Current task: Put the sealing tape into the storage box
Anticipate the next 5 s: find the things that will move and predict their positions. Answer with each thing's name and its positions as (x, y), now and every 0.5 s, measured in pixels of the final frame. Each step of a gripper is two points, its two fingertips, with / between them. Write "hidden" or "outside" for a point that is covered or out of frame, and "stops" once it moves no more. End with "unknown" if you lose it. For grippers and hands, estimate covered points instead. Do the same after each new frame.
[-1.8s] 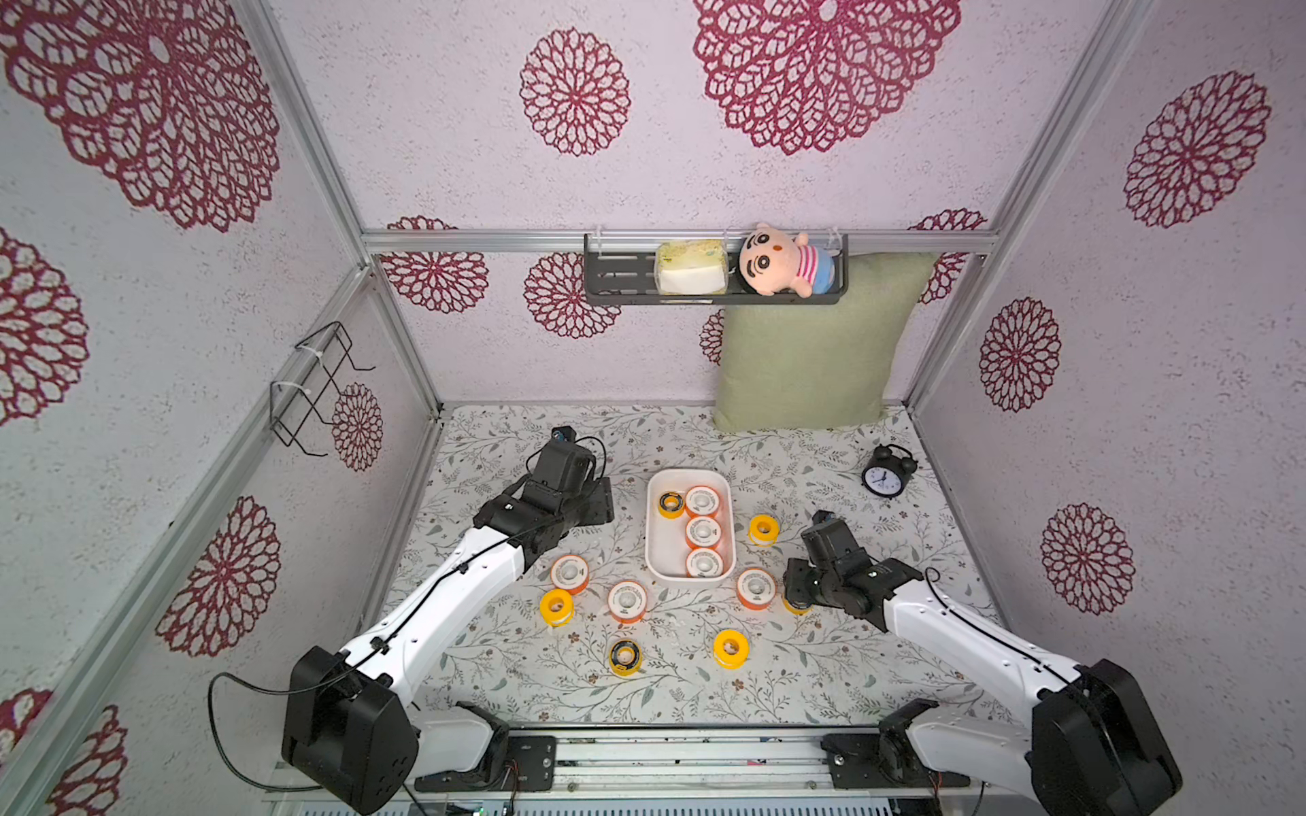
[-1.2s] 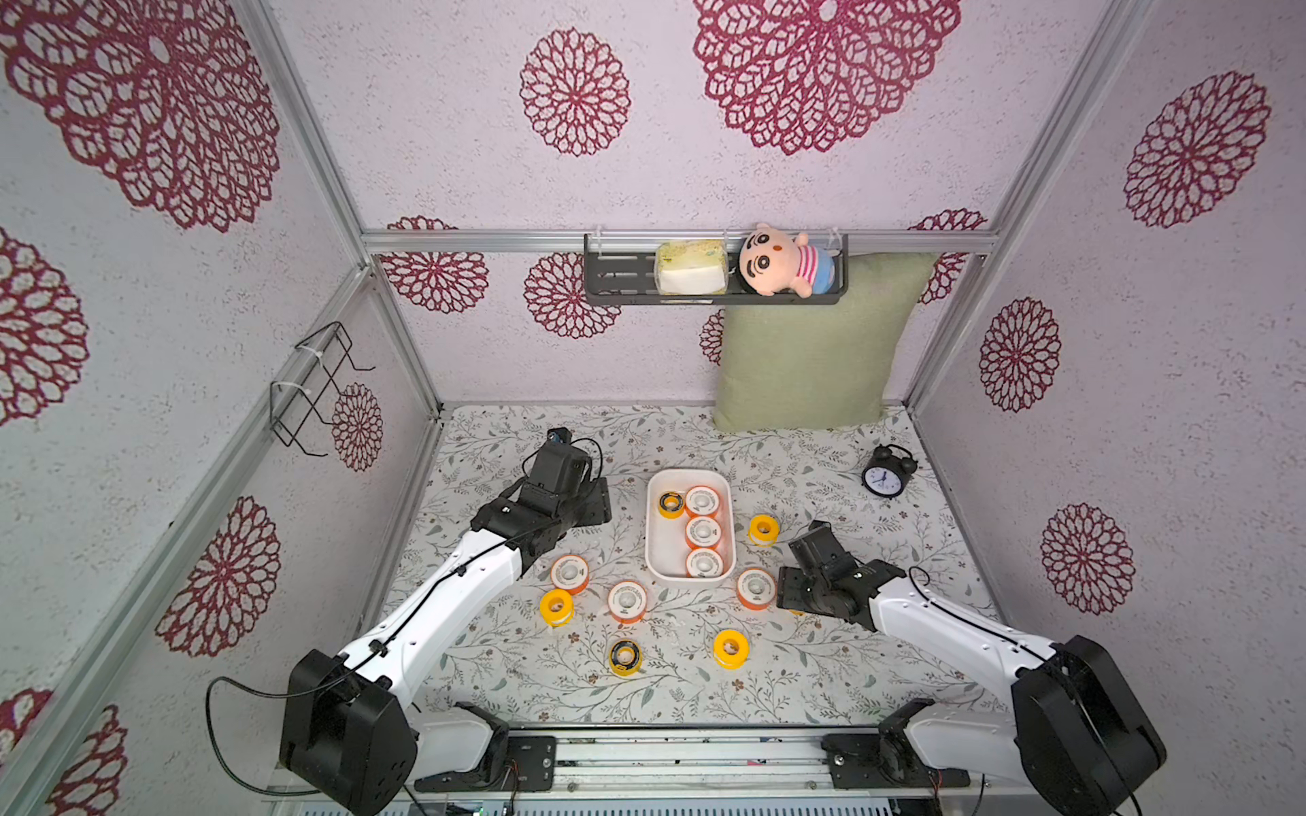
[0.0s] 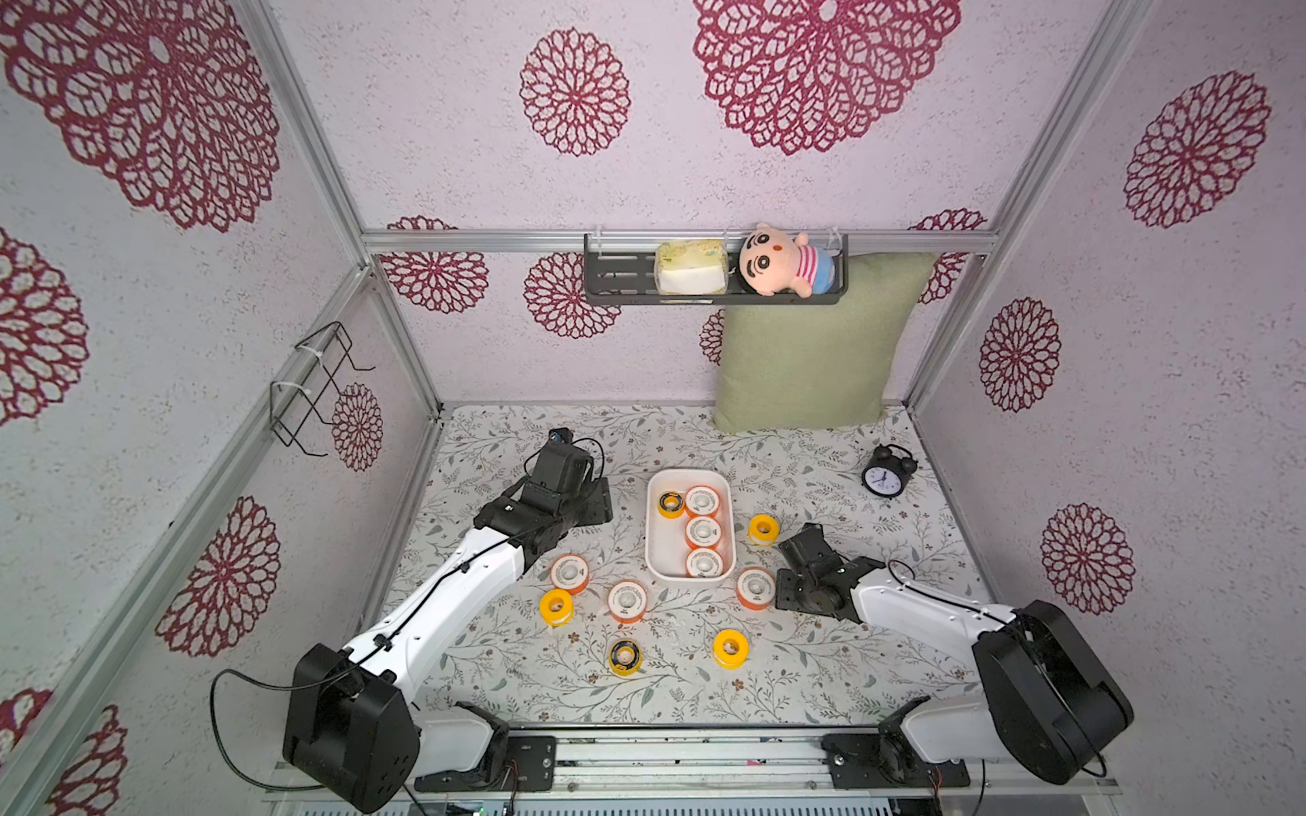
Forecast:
robot's right gripper: (781, 592)/(813, 597) (782, 578)/(813, 582) (747, 527)/(776, 530) (687, 507)/(713, 505) (657, 510)/(682, 505) (654, 519)/(679, 512) (654, 523)/(679, 516) (655, 527)/(682, 519) (655, 528)/(684, 518) (659, 521)/(688, 512) (706, 497)/(734, 496)

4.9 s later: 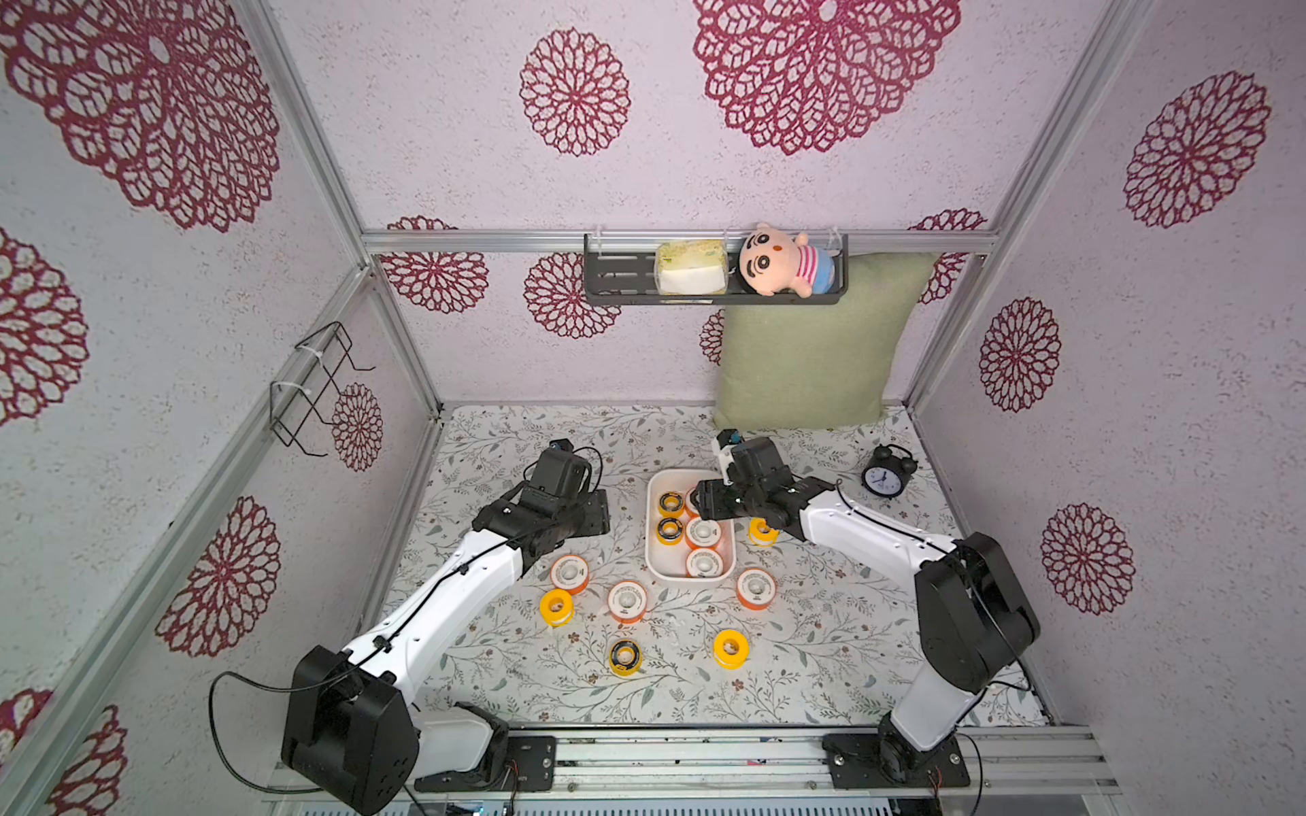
yellow and black tape roll: (624, 657) (624, 657) (624, 657) (624, 657) hidden hidden hidden hidden hidden hidden (667, 557)
robot's left gripper: (568, 512)/(605, 507) (588, 578)/(626, 575) (608, 623)/(655, 628) (604, 647)/(653, 656) (607, 657)/(646, 664) (607, 649)/(639, 655) (600, 579)/(633, 580) (627, 518)/(658, 521) (644, 521)/(672, 527) (654, 536)/(682, 545) (658, 551)/(685, 563)
robot's right gripper: (692, 497)/(720, 495) (748, 503)/(776, 505) (749, 516)/(777, 518) (749, 515)/(777, 517) (748, 515)/(777, 517) (746, 515)/(773, 517) (723, 515)/(747, 515) (723, 516)/(739, 517) stops

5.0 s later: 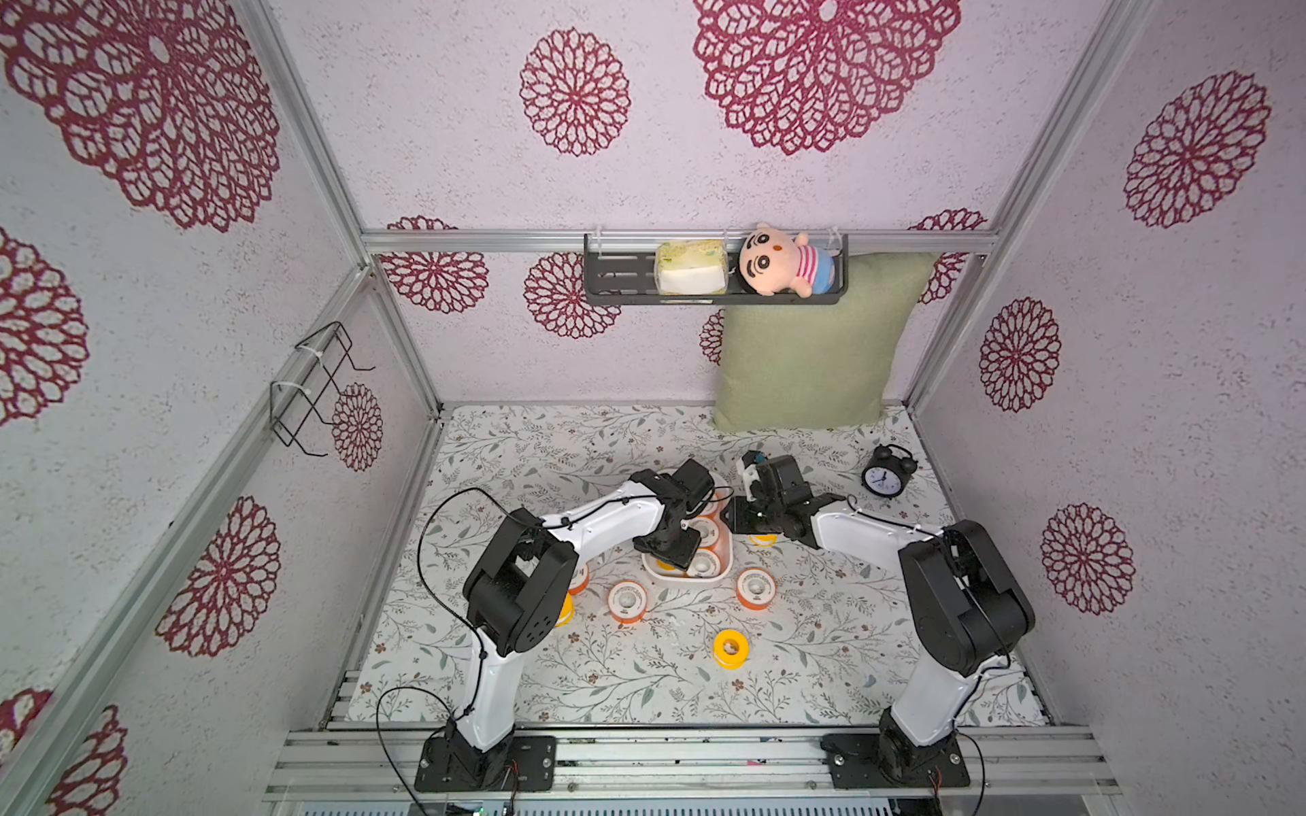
orange and white tape roll: (755, 590) (755, 590) (755, 590) (755, 590) (755, 590) (755, 590) (755, 590) (755, 590) (755, 590) hidden (753, 519)
robot's left gripper: (658, 551)/(685, 563) (654, 551)/(683, 564) (651, 553)/(682, 569) (649, 526)/(686, 540) (600, 513)/(639, 513) (575, 512)/(614, 505) (570, 516)/(609, 509) (570, 516)/(609, 509) (568, 518)/(608, 510) (567, 519)/(607, 511) (605, 538)/(635, 532)
robot's right gripper: (720, 516)/(732, 516) (721, 516)/(731, 517) (721, 516)/(731, 516) (720, 511)/(738, 511) (743, 520)/(766, 519) (742, 564)/(760, 561) (737, 584)/(755, 579) (736, 593)/(757, 587) (743, 591)/(758, 587) (759, 562)/(772, 561) (739, 510)/(750, 510)

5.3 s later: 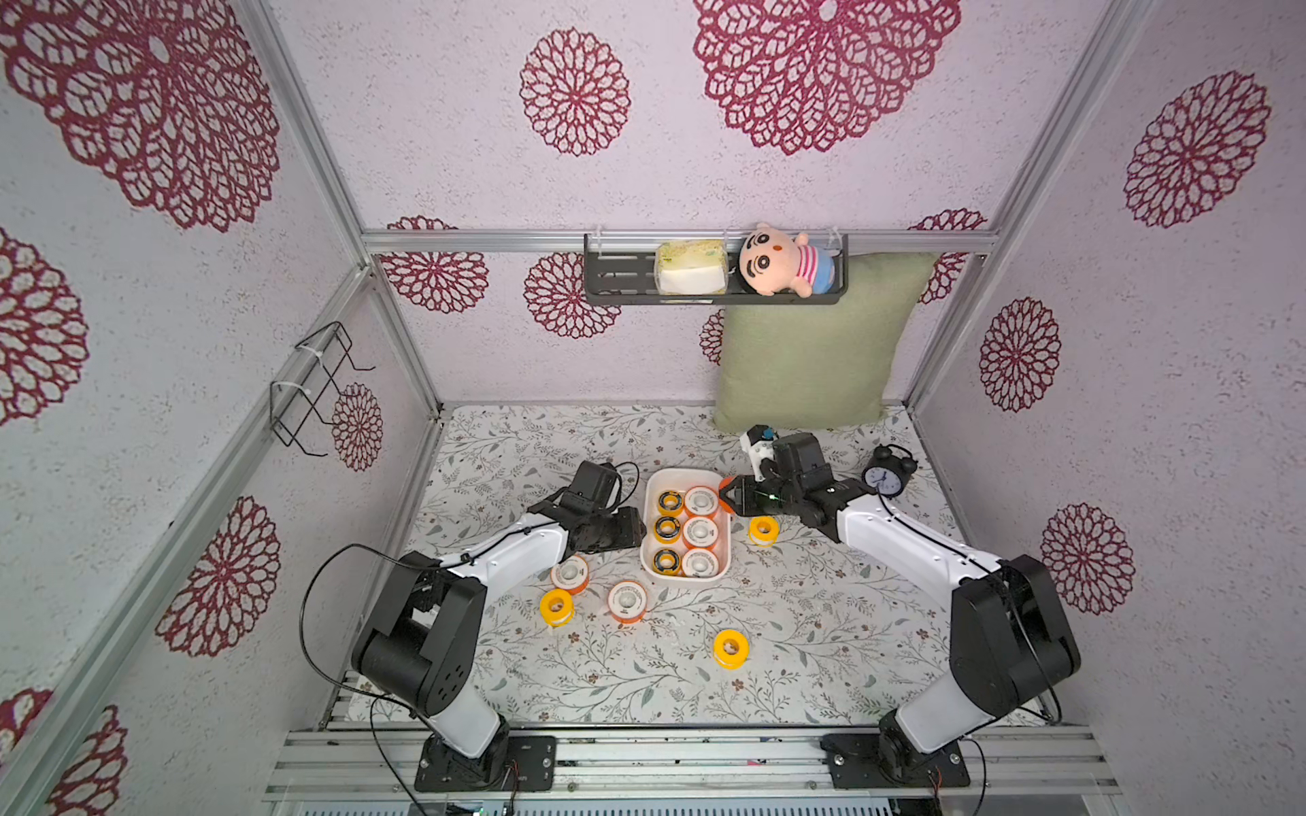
orange and white tape roll: (735, 494) (714, 492) stops
robot's left gripper: (624, 536)/(645, 532) (640, 540)/(648, 539) (650, 546)/(656, 545) (650, 547)/(657, 546) (649, 547)/(657, 546) (647, 548)/(659, 546) (622, 531)/(645, 528) (593, 580)/(619, 577) (599, 608)/(624, 605) (609, 595)/(628, 593) (609, 596)/(628, 596)
robot's right gripper: (720, 494)/(731, 494) (698, 493)/(709, 492) (690, 499)/(701, 497) (694, 501)/(705, 498) (695, 499)/(707, 496) (693, 501)/(712, 496) (692, 497)/(715, 492) (723, 489)/(745, 488) (734, 499)/(756, 499) stops

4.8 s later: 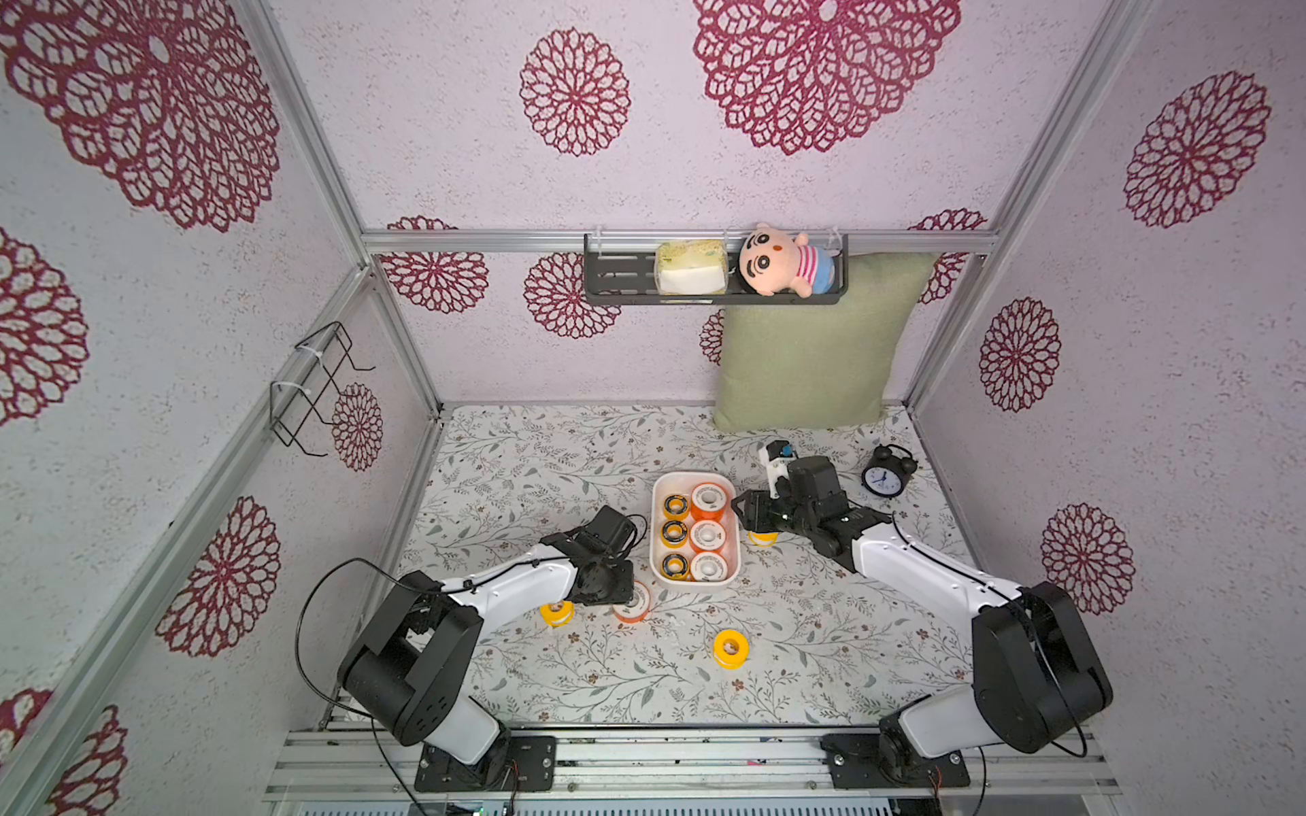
orange and white tape roll: (631, 602) (629, 601) (629, 585) (642, 549) (677, 524) (697, 525) stops
robot's left gripper: (609, 593)/(627, 592) (609, 604)/(627, 605) (606, 593)/(620, 595) (624, 532)/(639, 534) (663, 520)/(677, 522) (679, 526)/(693, 529) (688, 525)/(701, 527) stops
robot's right gripper: (733, 503)/(755, 503) (733, 503)/(755, 503) (727, 516)/(748, 516) (730, 520)/(746, 520) (730, 524)/(741, 525) stops

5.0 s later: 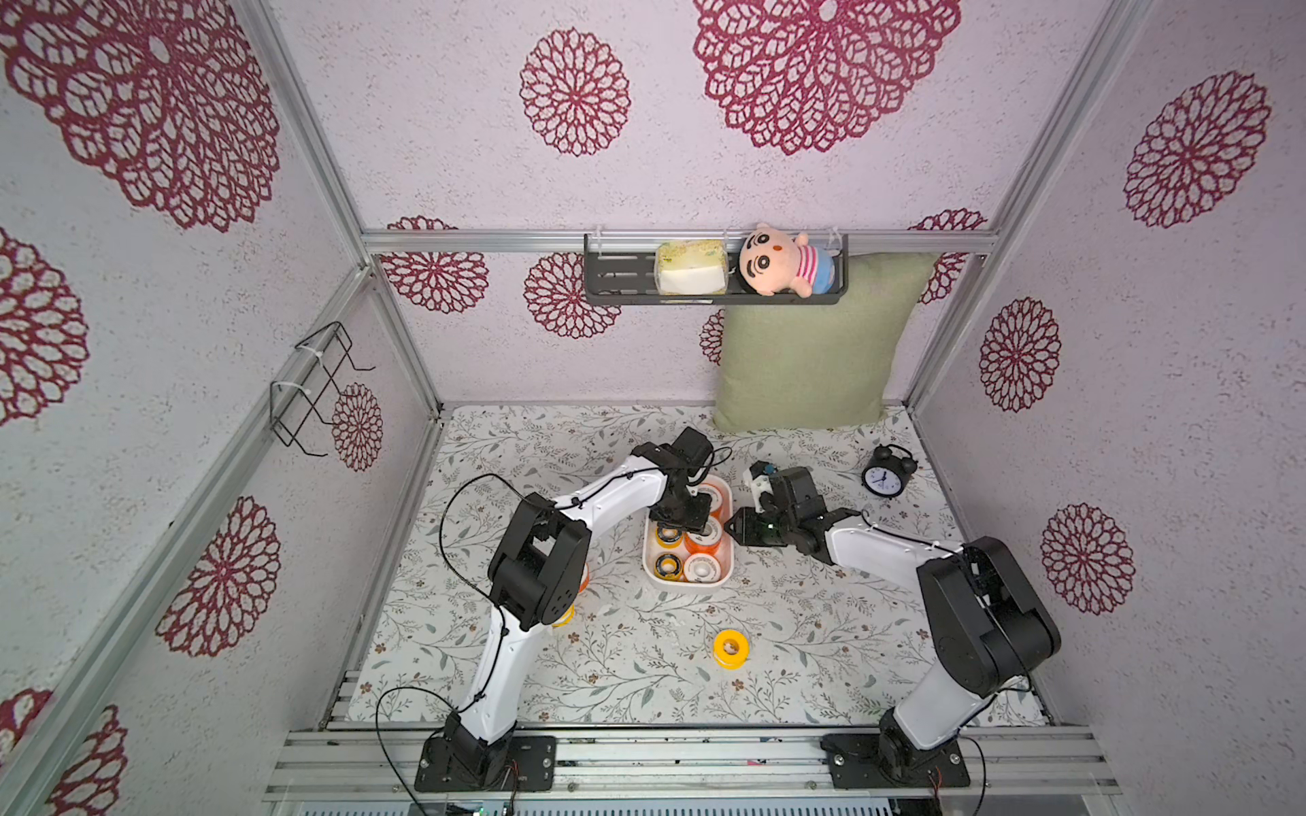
orange and white tape roll: (569, 573) (569, 573) (569, 573) (569, 573) (569, 573) (570, 573) (572, 572) (580, 550) (619, 521) (670, 521) (694, 536)
robot's left gripper: (685, 527)/(705, 531) (676, 514)/(699, 518) (607, 509)/(633, 510) (534, 564)/(566, 556) (540, 582)/(569, 573) (547, 581)/(568, 575) (551, 577)/(567, 573) (554, 560)/(567, 556) (599, 519)/(612, 518) (652, 518)/(665, 519) (674, 532)/(687, 535)

